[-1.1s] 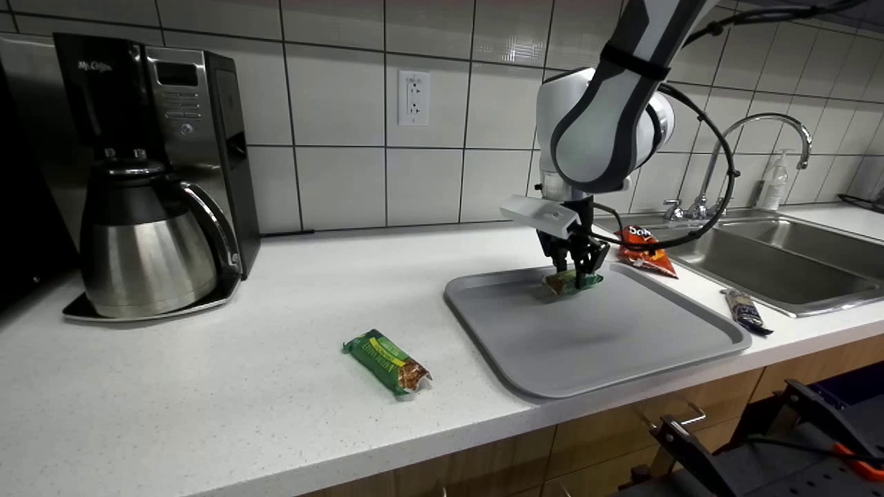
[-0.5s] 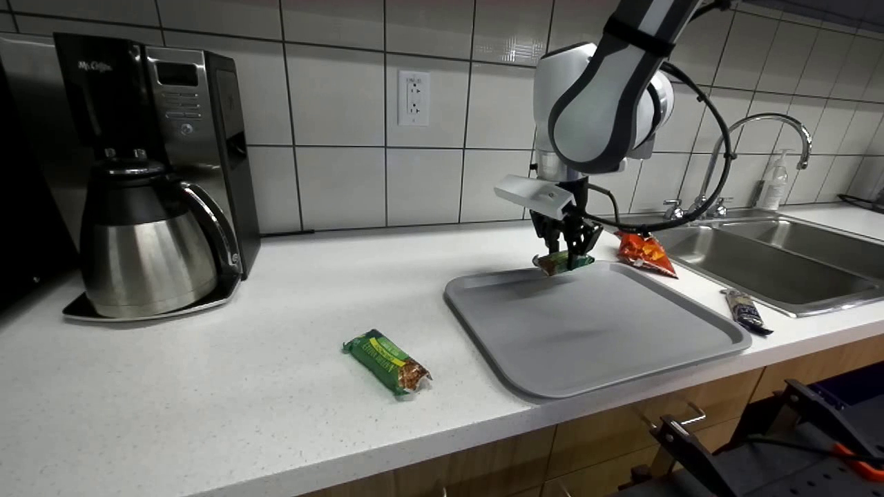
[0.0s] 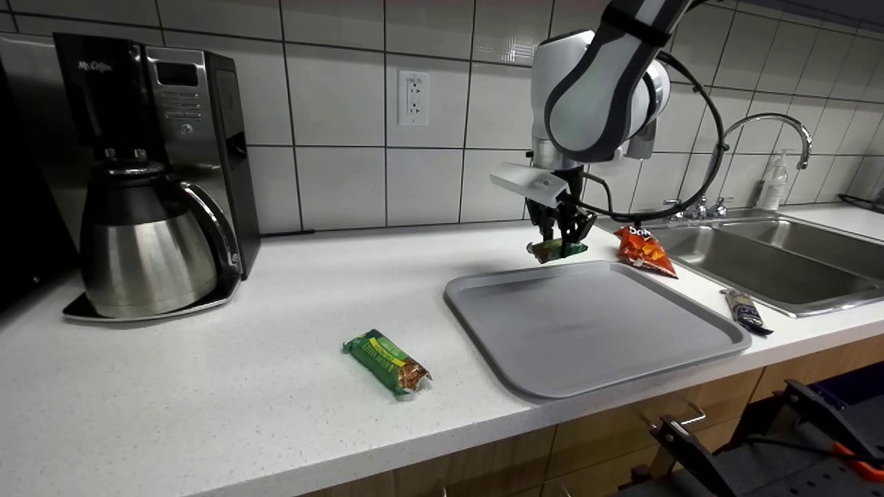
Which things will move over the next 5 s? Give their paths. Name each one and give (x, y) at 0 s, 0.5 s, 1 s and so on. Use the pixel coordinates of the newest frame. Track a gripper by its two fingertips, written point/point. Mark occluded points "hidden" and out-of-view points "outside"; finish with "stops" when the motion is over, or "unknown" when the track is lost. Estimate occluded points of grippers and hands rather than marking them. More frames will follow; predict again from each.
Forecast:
green granola bar: (557, 250) (546, 243) (535, 246) (528, 251) (522, 254) stops
gripper: (566, 255)/(549, 248) (555, 248)/(538, 240) (542, 249)/(527, 242) (535, 255)/(521, 248) (530, 258)/(515, 251) (528, 262)/(511, 254) (534, 258)/(502, 243) (531, 254)/(499, 239) (530, 250)/(497, 234) (539, 244)/(504, 228) (555, 240)/(517, 224)

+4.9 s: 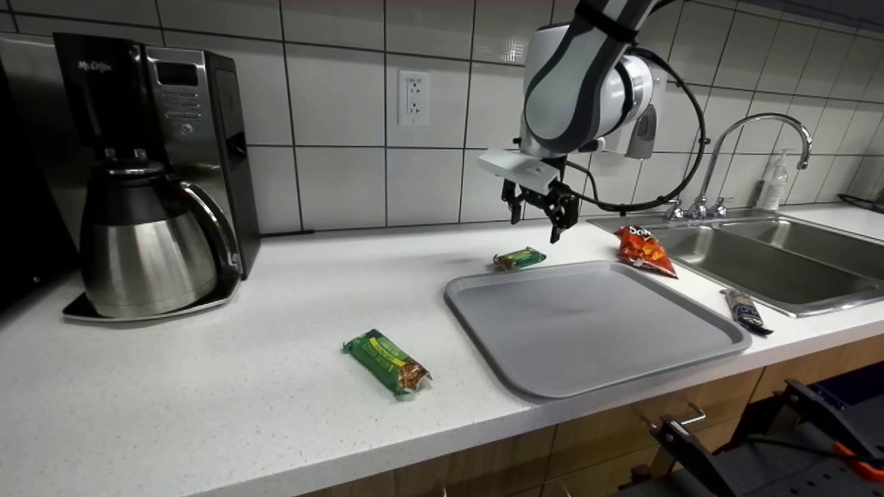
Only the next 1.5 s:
gripper: (553, 240)/(515, 224) (569, 238)/(527, 222) (586, 237)/(540, 221) (598, 235)/(548, 217)

